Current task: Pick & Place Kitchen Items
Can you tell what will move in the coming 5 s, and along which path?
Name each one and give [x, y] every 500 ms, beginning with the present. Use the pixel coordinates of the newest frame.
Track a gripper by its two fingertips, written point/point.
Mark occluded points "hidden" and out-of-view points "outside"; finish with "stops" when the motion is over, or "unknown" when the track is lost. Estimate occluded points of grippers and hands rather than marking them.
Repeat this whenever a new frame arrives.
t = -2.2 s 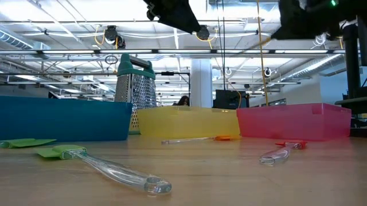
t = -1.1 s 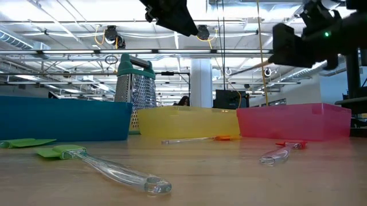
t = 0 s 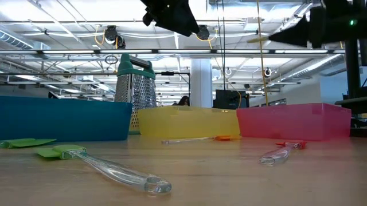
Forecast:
wooden-handled knife: [261, 39] [275, 34] hidden hidden hidden hidden hidden hidden hidden hidden hidden
robot's left gripper: [190, 34]/[198, 31] [190, 34]/[198, 31] [190, 35]/[198, 30] [190, 35]/[198, 30] [190, 35]/[198, 30] [186, 39]/[194, 36] stops
robot's right gripper: [268, 40]/[270, 41] [277, 35]/[276, 35] [312, 68]/[309, 69] [308, 83]/[305, 83] [306, 94]/[302, 93] [307, 83]/[300, 86] outside outside outside outside outside

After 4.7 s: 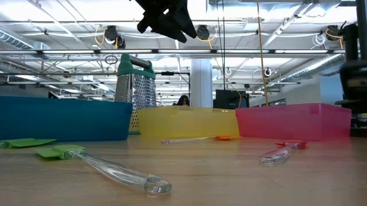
wooden-handled knife: hidden [335, 58] [288, 88] hidden hidden hidden hidden hidden hidden hidden hidden
pink plastic bin: [294, 122] [294, 122] [294, 122] [292, 122] [287, 122] stops
robot's left gripper: [186, 40]/[195, 36] [186, 42]/[194, 38] [186, 42]/[194, 38] [186, 42]/[195, 38] [186, 42]/[195, 38] [186, 42]/[194, 38] [156, 61]/[164, 55] [93, 56]/[106, 44] [16, 105]/[34, 101] [1, 135]/[22, 134] [7, 151]/[27, 152]
robot's right gripper: outside [335, 65]/[328, 64] [280, 89]/[278, 88] [286, 114]/[284, 113] [278, 124]/[274, 121] [268, 107]/[264, 103] [256, 55]/[251, 55] [284, 43]/[272, 44] [267, 40]/[258, 38] [263, 33]/[255, 31] [263, 34]/[256, 31]

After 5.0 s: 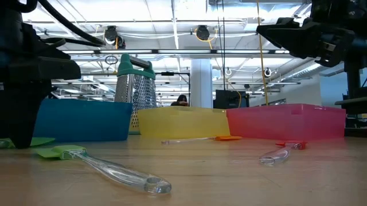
green spatula with clear handle: [6, 144] [67, 121] [129, 98] [190, 75] hidden hidden hidden hidden hidden hidden hidden
robot's left gripper: [7, 151]/[27, 152] [31, 148]/[41, 148] [142, 91]/[150, 89] [201, 71]/[205, 70] [186, 114]/[190, 115] [185, 120]/[190, 121] [185, 119]/[192, 120] [203, 88]/[210, 85] [184, 89]/[183, 85] [139, 90]/[126, 84] [68, 120]/[24, 121]
robot's right gripper: [263, 34]/[256, 31] [263, 34]/[256, 31] [263, 33]/[256, 31] [263, 35]/[255, 33] [263, 45]/[255, 43] [263, 47]/[255, 45] [263, 47]/[255, 45] [263, 46]/[255, 44] [263, 41]/[255, 38] [262, 39]/[255, 35] [262, 39]/[255, 35]

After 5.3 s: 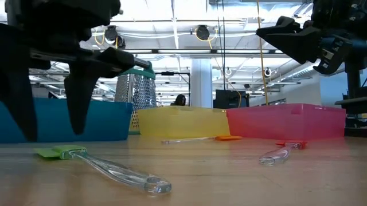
green spatula with clear handle: [103, 167] [92, 133] [130, 156] [174, 131] [218, 106] [207, 108] [196, 110] [187, 112] hidden hidden hidden
robot's left gripper: [83, 131]/[42, 136] [73, 153]/[29, 162] [80, 155]/[63, 158] [97, 150]/[97, 151] [169, 113]/[168, 113] [184, 88]/[184, 88] [169, 111]/[169, 111] [170, 115]/[171, 115] [173, 115]/[174, 115] [190, 92]/[192, 92] [179, 53]/[180, 52]

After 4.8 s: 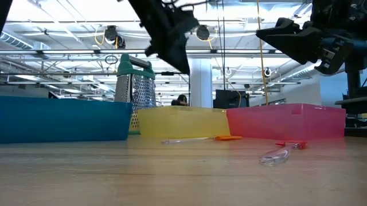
orange spatula with clear handle: [201, 139] [201, 139] [201, 139] [201, 139] [201, 139] [201, 139] [201, 139] [201, 139] [201, 139] [201, 137] [200, 130]
robot's left gripper: [186, 72]/[188, 72] [156, 29]/[157, 28] [139, 57]/[141, 56] [172, 50]/[173, 48] [210, 65]/[215, 60] [229, 112]/[238, 111] [219, 128]/[227, 129] [211, 90]/[219, 86] [221, 116]/[228, 115] [221, 137]/[229, 138] [227, 134]/[227, 134]
robot's right gripper: [263, 40]/[255, 36] [263, 38]/[255, 38] [283, 50]/[268, 55] [299, 53]/[282, 60] [298, 58]/[282, 65] [299, 61]/[282, 67] [299, 64]/[283, 70] stops

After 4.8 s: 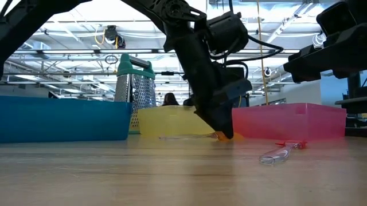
orange spatula with clear handle: [201, 136] [199, 121] [188, 90] hidden hidden hidden hidden hidden hidden hidden hidden
robot's left gripper: [224, 137]/[229, 138] [230, 112]/[230, 112] [205, 75]/[205, 75] [197, 110]/[197, 110] [211, 116]/[213, 116] [209, 117]/[211, 117] [208, 117]/[212, 118] [201, 94]/[207, 92] [176, 24]/[179, 21] [139, 45]/[141, 42] [134, 50]/[134, 47]
robot's right gripper: [299, 64]/[283, 70] [299, 65]/[283, 71] [300, 65]/[283, 71] [300, 66]/[283, 72] [300, 68]/[284, 73] [300, 68]/[284, 73] [300, 68]/[283, 72] [291, 65]/[276, 66] [292, 61]/[269, 65] [274, 83]/[249, 84] [304, 124]/[273, 129]

